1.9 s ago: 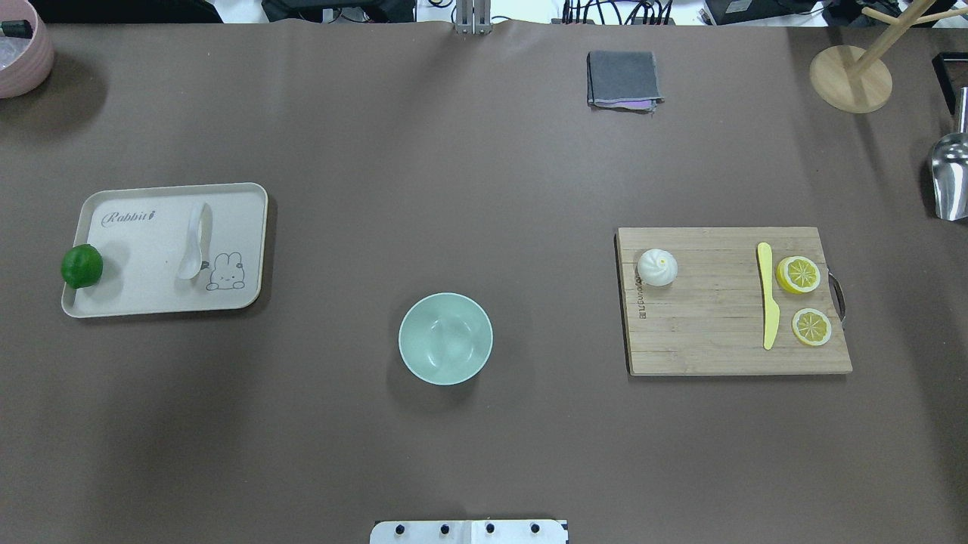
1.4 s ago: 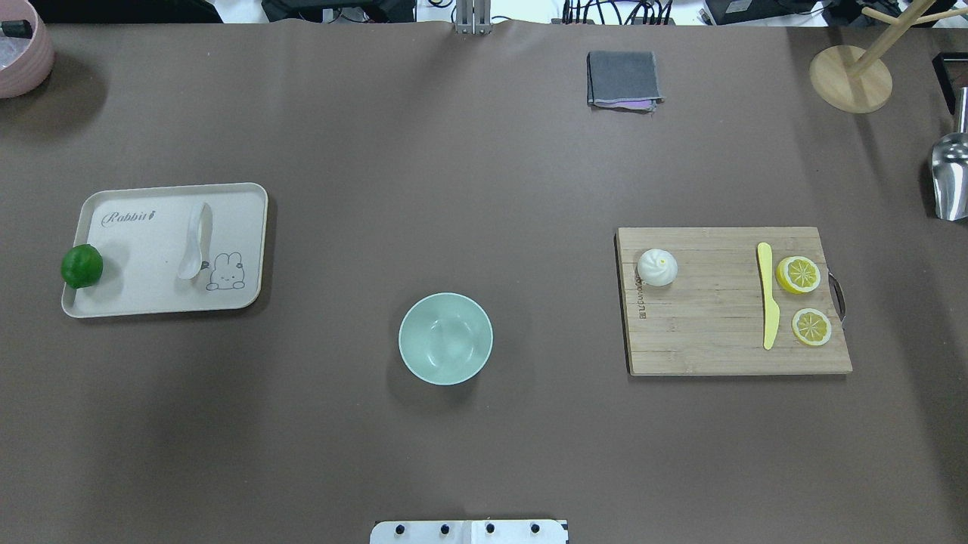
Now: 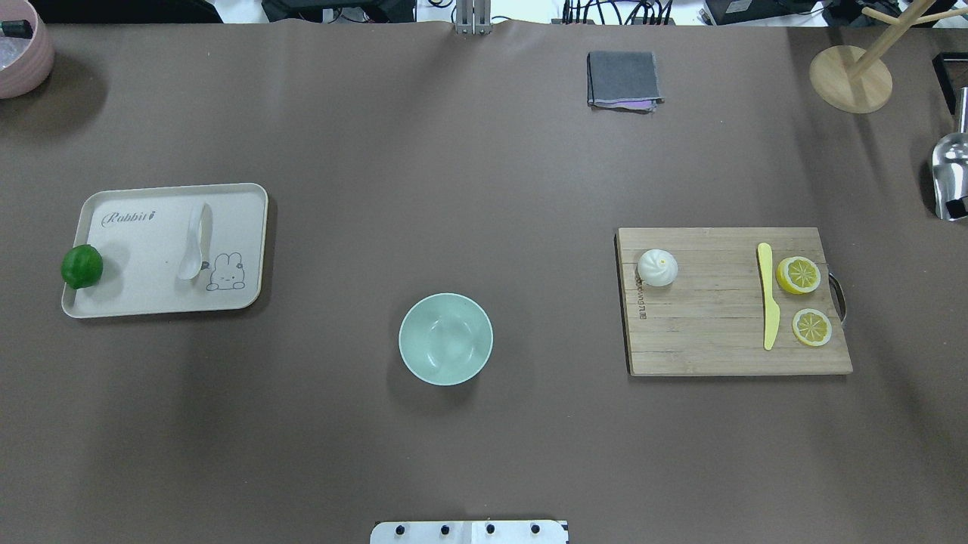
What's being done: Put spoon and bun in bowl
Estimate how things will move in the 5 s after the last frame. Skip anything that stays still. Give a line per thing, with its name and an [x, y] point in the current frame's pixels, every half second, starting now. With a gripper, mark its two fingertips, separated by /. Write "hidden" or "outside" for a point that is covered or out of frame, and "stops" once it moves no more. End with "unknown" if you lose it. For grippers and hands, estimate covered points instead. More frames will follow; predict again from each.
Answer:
robot's left gripper: outside [26, 168]/[79, 172] [104, 191]/[159, 191] [146, 220]/[201, 219] [169, 215]/[221, 213] [177, 213]/[222, 210] [170, 219]/[210, 217] [180, 216]/[203, 214] stops
robot's right gripper: [954, 211]/outside [808, 210]/[869, 207] [712, 232]/[772, 235] [684, 249]/[744, 252] stops

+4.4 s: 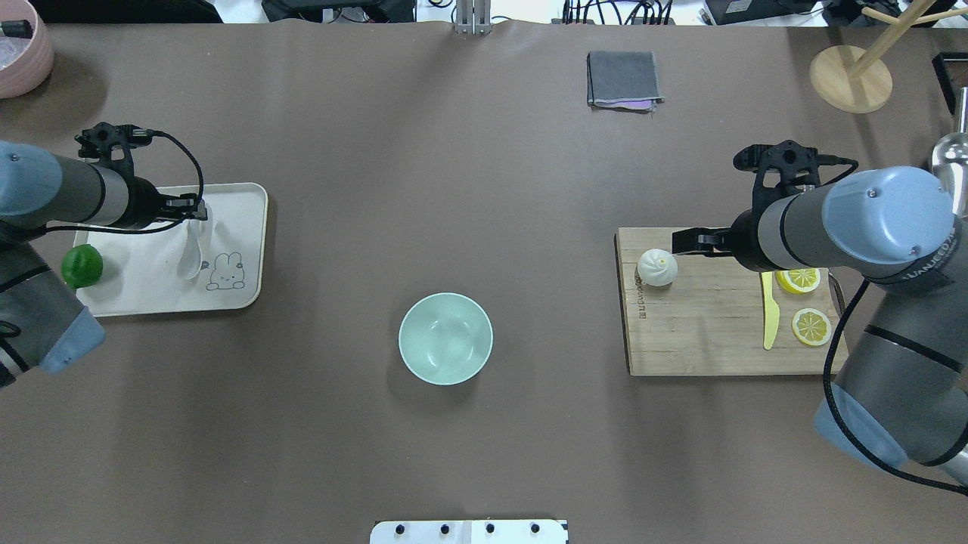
white ceramic spoon: [195, 242] [195, 242] [192, 243] [204, 234] [286, 254] [379, 295] [423, 323] [430, 333] [435, 327] stops
robot's left gripper: [182, 216]/[205, 214] [183, 218]/[206, 216] [189, 218]/[204, 217] [206, 206]/[216, 205] [266, 211]/[277, 209] [388, 268]/[399, 265] [412, 288]/[423, 285] [418, 301]/[429, 299] [407, 310]/[443, 302] [316, 251]/[375, 250] [149, 195]/[208, 209]
robot's right gripper: [681, 248]/[741, 251] [681, 249]/[741, 251] [681, 249]/[741, 252] [680, 249]/[741, 251] [680, 250]/[740, 252] [678, 252]/[738, 253] [677, 252]/[737, 254] [677, 251]/[737, 253] [676, 251]/[736, 253] [676, 254]/[736, 256] [657, 253]/[715, 254]

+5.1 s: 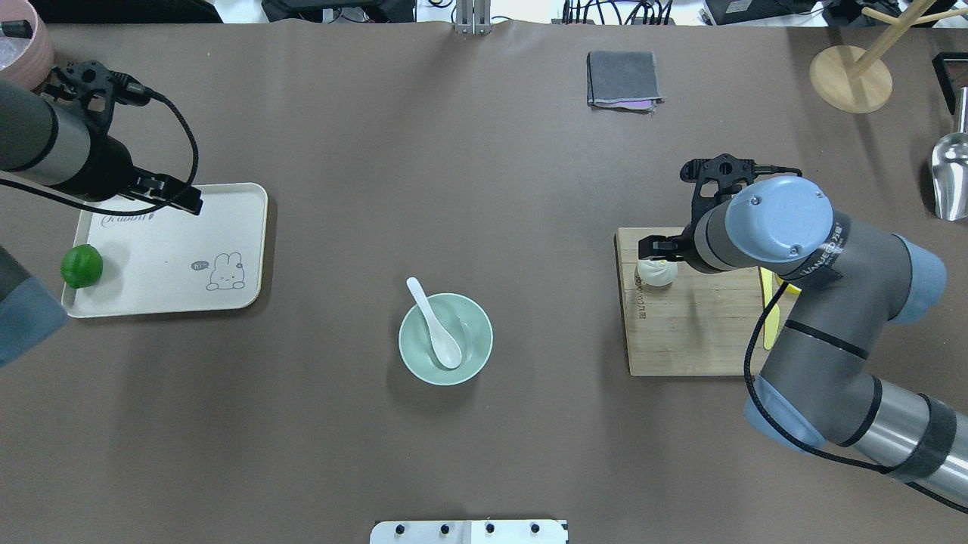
white steamed bun: [656, 267] [656, 267] [656, 267] [656, 267] [613, 266] hidden hidden [461, 343] stops
robot's left gripper: [142, 194]/[201, 208] [123, 191]/[183, 207] [125, 192]/[184, 208] [128, 192]/[187, 207] [129, 192]/[189, 207] [132, 193]/[191, 207] [135, 193]/[194, 206] [135, 196]/[194, 209] [82, 201]/[141, 211] outside outside
robot's right gripper: [655, 254]/[712, 255] [644, 256]/[690, 256] [643, 265]/[680, 265] [651, 265]/[663, 265] [588, 264]/[599, 266] [472, 303]/[479, 305] [451, 320]/[460, 323] [432, 303]/[488, 314] [571, 239]/[641, 232] [777, 196]/[849, 180] outside

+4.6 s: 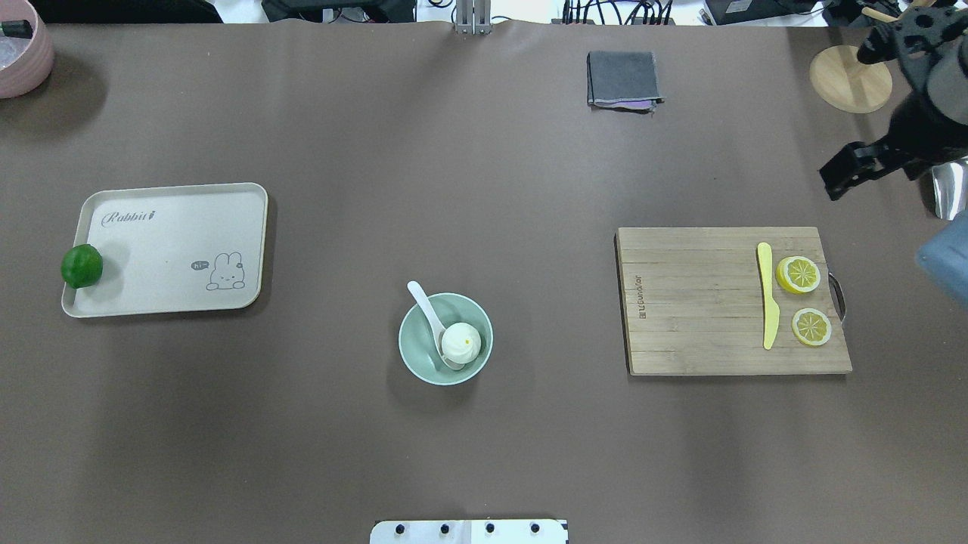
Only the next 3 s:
robot's right gripper: [839, 195]/[912, 176] outside outside outside outside outside outside

